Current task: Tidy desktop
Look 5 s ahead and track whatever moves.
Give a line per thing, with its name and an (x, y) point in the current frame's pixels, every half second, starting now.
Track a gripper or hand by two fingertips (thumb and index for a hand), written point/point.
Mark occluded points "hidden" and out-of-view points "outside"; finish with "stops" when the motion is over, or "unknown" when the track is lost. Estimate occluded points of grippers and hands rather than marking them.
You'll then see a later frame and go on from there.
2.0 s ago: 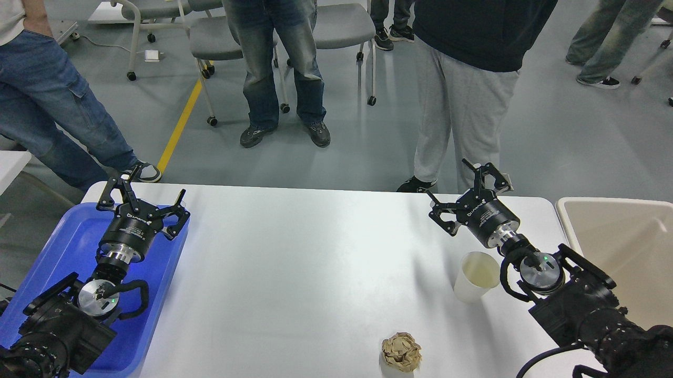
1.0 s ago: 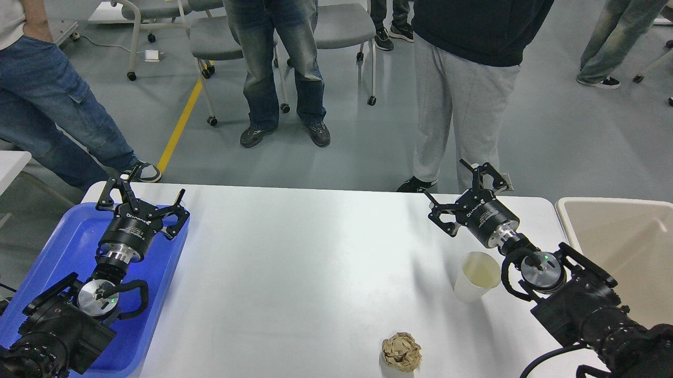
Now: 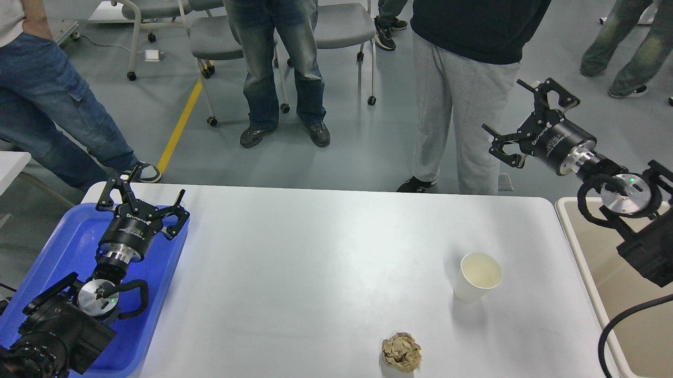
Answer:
white paper cup: (476, 277) (476, 277) (476, 277) (476, 277) (476, 277) (476, 277) (476, 277) (480, 278) (486, 271) (504, 231) (539, 185)
robot's right gripper: (522, 85)/(489, 124) (552, 51)/(519, 98) (537, 85)/(535, 133) (494, 162)/(525, 188) (475, 227)/(514, 232) (472, 254)/(510, 254) (471, 265)/(498, 266) (484, 268)/(484, 268) (490, 264)/(490, 264) (506, 224)/(506, 224) (546, 173)/(546, 173)

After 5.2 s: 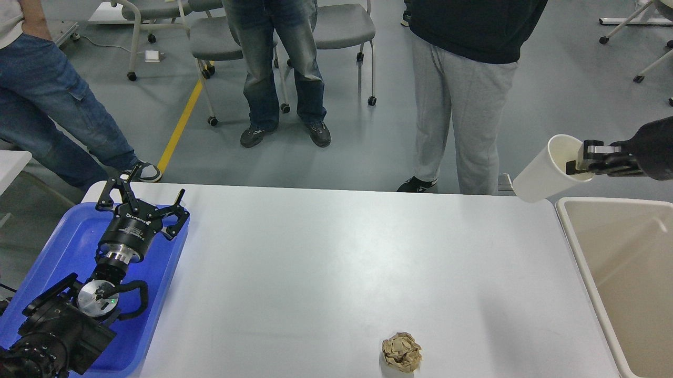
white paper cup: (552, 169) (614, 123) (665, 132) hidden hidden hidden (634, 289) hidden hidden hidden hidden
bystander's hand: outside outside outside outside outside outside outside outside outside (9, 60)/(5, 71) (32, 36)/(28, 51)
robot's right gripper: (558, 160)/(558, 160) (625, 120)/(625, 120) outside outside outside outside outside outside/(671, 314) (657, 249)/(640, 287) (608, 176)/(582, 210) (537, 85)/(502, 120)

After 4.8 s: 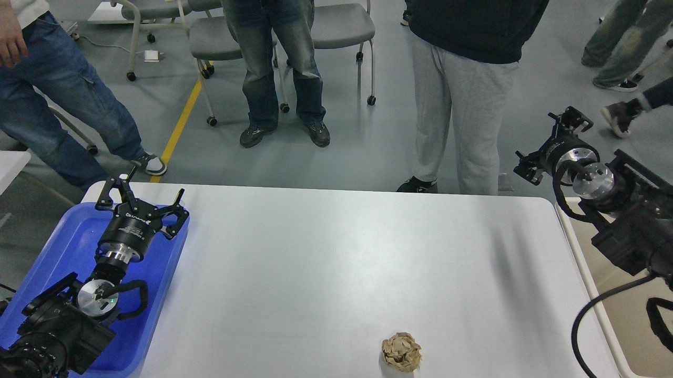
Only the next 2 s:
bystander's hand: (25, 51)/(17, 63) (43, 15)/(44, 34) (105, 13)/(100, 20) (92, 16)/(86, 23) (82, 18)/(75, 25)
robot's right gripper: (563, 123)/(532, 157) (489, 43)/(449, 80) (410, 76)/(373, 112) (412, 125)/(378, 157) unknown

